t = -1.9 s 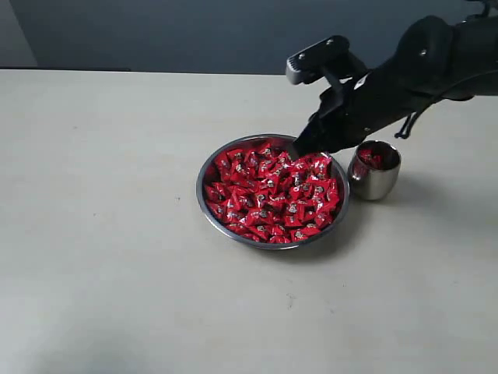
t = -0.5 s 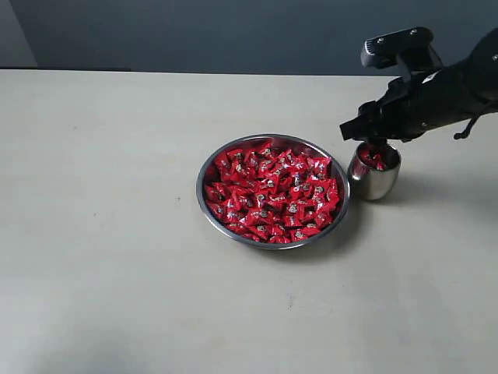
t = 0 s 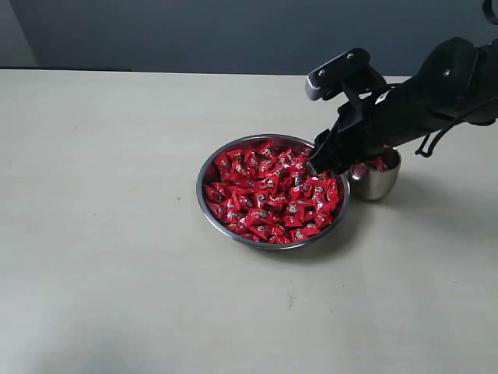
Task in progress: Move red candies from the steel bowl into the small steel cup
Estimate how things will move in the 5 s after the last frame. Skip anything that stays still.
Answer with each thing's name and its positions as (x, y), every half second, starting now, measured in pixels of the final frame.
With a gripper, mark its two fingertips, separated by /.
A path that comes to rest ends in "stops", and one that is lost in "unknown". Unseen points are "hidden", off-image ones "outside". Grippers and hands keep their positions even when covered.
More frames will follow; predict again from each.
red wrapped candy: (295, 209) (295, 209) (295, 209) (294, 209) (293, 206) (299, 176) (322, 144) (358, 142) (371, 145) (376, 154) (376, 154)
robot's right gripper: (310, 162)/(334, 146) (303, 182)/(325, 165) (291, 205)/(309, 187) (287, 211)/(305, 194) (295, 204)/(296, 202) (294, 179)/(295, 179) (361, 129)/(362, 128) (376, 140)/(377, 140) (377, 144)/(378, 143) (364, 149)/(390, 138) (291, 156)/(312, 142)

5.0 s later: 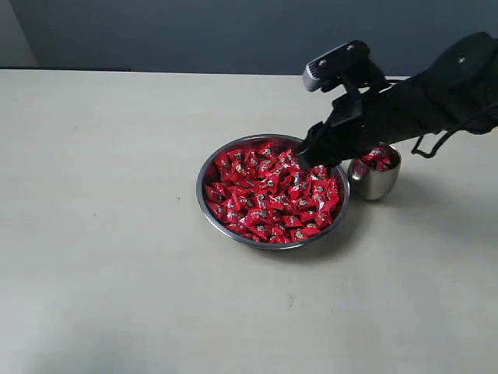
red wrapped candy: (270, 182) (270, 182) (270, 182) (267, 175) (265, 144) (304, 118) (371, 109) (376, 134) (369, 151) hidden hidden
robot's right gripper: (301, 153)/(323, 139) (264, 170)/(283, 156) (266, 176)/(284, 162) (276, 173)/(277, 172) (267, 146)/(268, 146) (294, 123)/(295, 123) (376, 112)/(377, 112) (377, 144)/(378, 143) (361, 158)/(386, 148) (353, 140)/(378, 131) (306, 176)/(327, 165)

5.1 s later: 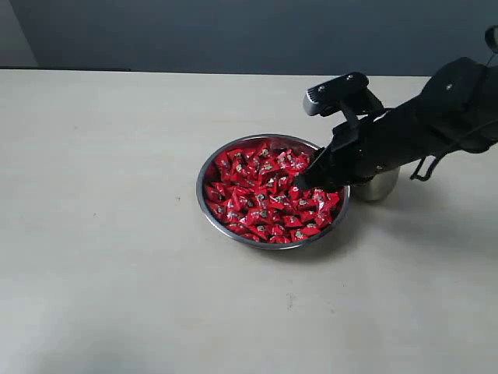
red wrapped candy: (279, 203) hidden hidden hidden hidden hidden (382, 160) hidden hidden hidden hidden
red wrapped candy: (262, 199) (262, 199) (269, 199) (277, 200) (277, 200) (277, 200) (277, 200) (277, 200) (277, 200) hidden hidden
robot's right gripper: (300, 183)/(320, 172) (262, 211)/(280, 198) (276, 203)/(276, 203) (341, 128)/(342, 128) (381, 145)/(381, 145) (366, 157)/(389, 149) (367, 133)/(393, 125) (370, 135)/(381, 132) (335, 150)/(348, 145) (291, 179)/(305, 171) (268, 198)/(284, 187)

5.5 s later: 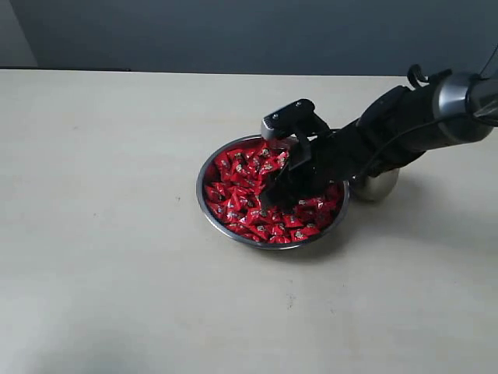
red wrapped candy: hidden hidden hidden hidden hidden hidden hidden hidden (370, 135) (374, 144) (372, 151)
robot's right gripper: (261, 199)/(284, 183) (265, 206)/(289, 190) (266, 206)/(290, 190) (270, 208)/(292, 191) (280, 194)/(280, 194) (275, 189)/(278, 187) (271, 204)/(287, 192) (269, 174)/(270, 174) (354, 136)/(354, 136) (385, 142)/(386, 142) (374, 158)/(390, 153)

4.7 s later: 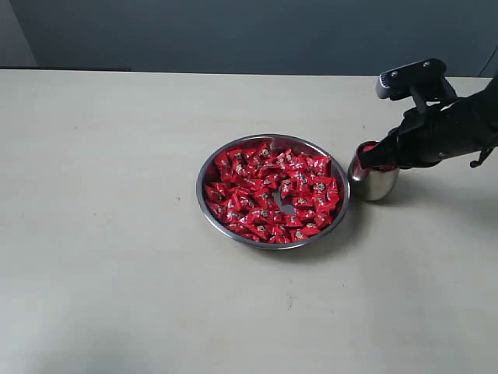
robot's right gripper: (382, 155)/(383, 155) (374, 154)/(392, 149) (376, 126)/(395, 121) (315, 156)/(332, 146) (288, 175)/(303, 166) (276, 191)/(297, 178) (283, 193)/(291, 188) (277, 182)/(286, 176) (278, 201)/(293, 189) (276, 196)/(292, 187) (276, 158)/(285, 152)

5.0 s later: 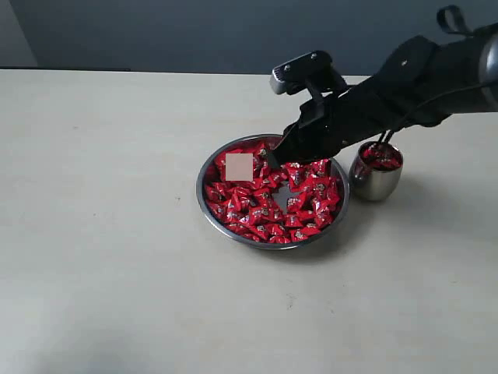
robot's right gripper: (276, 158)/(285, 152) (386, 125)/(398, 122) (381, 152)/(392, 149) (377, 152)/(389, 149) (369, 149)/(396, 143) (370, 126)/(398, 119) (396, 99)/(397, 99) (448, 59)/(448, 59) outside outside outside

